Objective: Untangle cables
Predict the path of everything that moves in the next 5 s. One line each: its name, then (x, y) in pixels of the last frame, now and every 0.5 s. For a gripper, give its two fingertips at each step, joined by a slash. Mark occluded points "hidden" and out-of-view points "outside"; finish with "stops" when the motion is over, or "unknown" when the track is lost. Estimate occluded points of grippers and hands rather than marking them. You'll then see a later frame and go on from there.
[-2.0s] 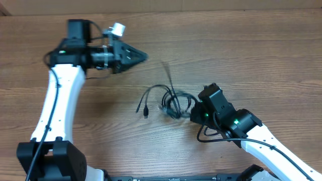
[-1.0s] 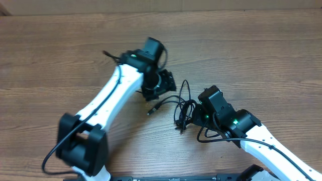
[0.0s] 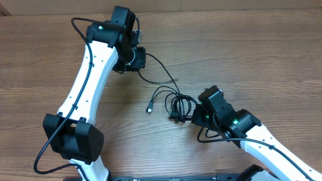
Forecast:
black cable with silver plug: (163, 86) (171, 96) (167, 95) (169, 95) (170, 98) (170, 99) (172, 100) (174, 103) (174, 103) (175, 99) (175, 101)
long black USB cable: (177, 106) (180, 112) (172, 112) (177, 110) (176, 118) (175, 121) (176, 122) (175, 122) (172, 116) (167, 106) (161, 107)
robot's left gripper: (140, 68)/(140, 68) (123, 75)/(148, 71) (123, 89)/(149, 87) (115, 87)/(143, 84) (126, 108)/(151, 107) (138, 101)/(160, 104) (137, 101)/(160, 103) (163, 115)/(185, 119) (170, 102)/(171, 102) (168, 97)/(168, 97) (169, 94)/(169, 94)
robot's right gripper: (196, 114)/(197, 114) (193, 116)/(193, 116) (176, 106)/(176, 106) (181, 102)/(181, 102) (176, 99)/(176, 99) (173, 98)/(173, 98) (189, 105)/(196, 108) (220, 104)/(228, 110) (219, 107)/(228, 114) (204, 112)/(212, 114) (202, 113)/(209, 113)

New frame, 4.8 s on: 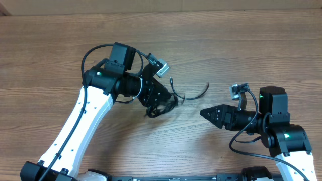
black cable with silver plug: (174, 100) (178, 103) (181, 106) (181, 105) (181, 105) (181, 105) (180, 105) (178, 99) (178, 93) (179, 89) (185, 84)
long black USB cable: (161, 106) (162, 108) (162, 111) (162, 111) (162, 111) (161, 111) (161, 111) (162, 103) (163, 96) (168, 92) (178, 88)
robot's left gripper: (168, 93)/(170, 96) (154, 89)/(172, 97) (146, 86)/(160, 103) (152, 88)/(162, 102) (157, 88)/(165, 101) (155, 90)/(162, 105) (158, 94)/(162, 104) (162, 95)/(162, 95) (159, 83)/(159, 84) (161, 79)/(161, 79) (168, 75)/(168, 75)
robot's right gripper: (202, 113)/(209, 113) (203, 112)/(210, 113) (204, 111)/(212, 112) (203, 109)/(211, 111) (203, 109)/(210, 111) (203, 108)/(210, 110) (203, 107)/(210, 109) (203, 107)/(210, 109) (196, 112)/(201, 112) (172, 113)/(179, 108) (169, 103)/(177, 108)

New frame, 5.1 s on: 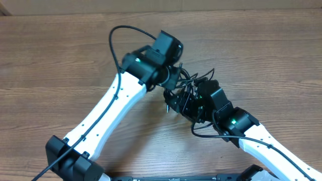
black cable with silver plug: (187, 83) (185, 81) (185, 80) (183, 80) (186, 77) (188, 74) (189, 72) (190, 71) (186, 90) (177, 106) (168, 108)
long black USB cable: (180, 87) (176, 85) (177, 83) (177, 82) (178, 77) (180, 75) (182, 75) (184, 76) (185, 99) (179, 117) (169, 120)
robot's left gripper: (169, 77)/(169, 77) (166, 73)/(167, 73) (167, 72)/(167, 72) (170, 72)/(170, 72) (181, 70)/(181, 70) (168, 70)/(168, 70) (174, 75)/(174, 75) (178, 78)/(178, 78) (170, 90)/(171, 90) (165, 89)/(165, 90) (151, 76)/(162, 80)
robot's right gripper: (167, 100)/(176, 106) (177, 99)/(186, 108) (174, 102)/(184, 110) (174, 93)/(185, 100) (172, 101)/(183, 108) (172, 98)/(182, 103) (176, 92)/(187, 100) (179, 91)/(191, 100) (199, 96)/(213, 107) (203, 99)/(218, 105) (200, 105)/(216, 110)

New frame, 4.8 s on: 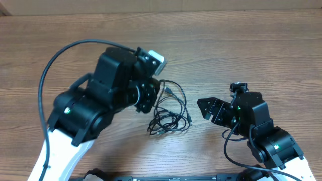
black cable with silver plug: (169, 108) (167, 110) (165, 111) (166, 110) (167, 107) (172, 92) (160, 94) (162, 94) (165, 94) (167, 87) (181, 92)
long black USB cable: (169, 119) (168, 121) (168, 124) (169, 124) (169, 118) (176, 89) (165, 87) (169, 88) (172, 89) (175, 89) (188, 95)
robot's left gripper: (157, 83)/(159, 85) (144, 83)/(171, 90) (151, 112)/(168, 120) (157, 126)/(168, 133) (162, 135)/(162, 135) (174, 96)/(174, 96) (165, 91)/(165, 91) (168, 95)/(168, 95) (168, 99)/(169, 99) (147, 78)/(148, 78) (88, 57)/(88, 57)
robot's right gripper: (200, 102)/(215, 107) (201, 109)/(217, 115) (200, 110)/(219, 117) (201, 112)/(220, 119) (201, 109)/(220, 120) (195, 107)/(213, 119) (192, 105)/(209, 118) (189, 100)/(205, 113) (184, 91)/(195, 105) (194, 114)/(194, 114) (231, 113)/(231, 113)

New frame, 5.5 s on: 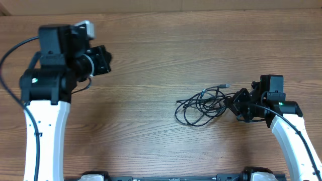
black cable with silver plug: (201, 107) (197, 106) (195, 106) (198, 108) (200, 109) (200, 109) (200, 109) (198, 103) (192, 88) (189, 80) (187, 80)
long black USB cable: (206, 104) (203, 103) (201, 103) (205, 105) (207, 107) (207, 107) (207, 107) (205, 103) (198, 91) (193, 85) (190, 87)
robot's left gripper: (113, 56)/(114, 56) (143, 64)/(149, 65) (138, 65)/(158, 66) (137, 65)/(160, 66) (143, 67)/(166, 70) (166, 74)/(190, 84) (185, 86)/(198, 93) (195, 101)/(201, 108) (199, 86)/(199, 86) (189, 59)/(189, 59) (192, 53)/(192, 53)
robot's right gripper: (225, 102)/(225, 102) (215, 96)/(215, 96) (208, 88)/(211, 91) (214, 80)/(227, 92) (218, 77)/(233, 90) (220, 84)/(234, 99) (227, 94)/(244, 112) (230, 96)/(247, 114) (223, 96)/(238, 115) (206, 93)/(222, 108) (185, 84)/(202, 95)

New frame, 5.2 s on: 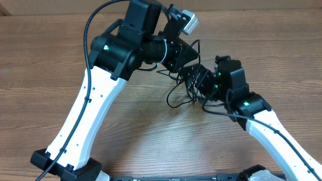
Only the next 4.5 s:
black cable with silver plug: (186, 80) (140, 80) (117, 78) (118, 77) (125, 71) (133, 62) (98, 69) (32, 80) (41, 70) (49, 63)
long black USB cable: (188, 87) (160, 111) (135, 119) (129, 120) (148, 114) (195, 97) (216, 93) (218, 92) (216, 91) (215, 90)
robot's left gripper: (197, 55)/(197, 55) (135, 16)/(135, 16) (110, 11)/(110, 11) (124, 7)/(124, 7) (124, 7)/(124, 7) (102, 2)/(102, 2) outside (2, 2)/(2, 2) outside outside
robot's right gripper: (183, 70)/(198, 82) (200, 86)/(215, 103) (201, 82)/(216, 93) (150, 112)/(167, 102) (152, 117)/(152, 117) (231, 100)/(231, 100) (251, 104)/(251, 104) (249, 101)/(252, 104) (244, 92)/(259, 109) (245, 91)/(260, 108)

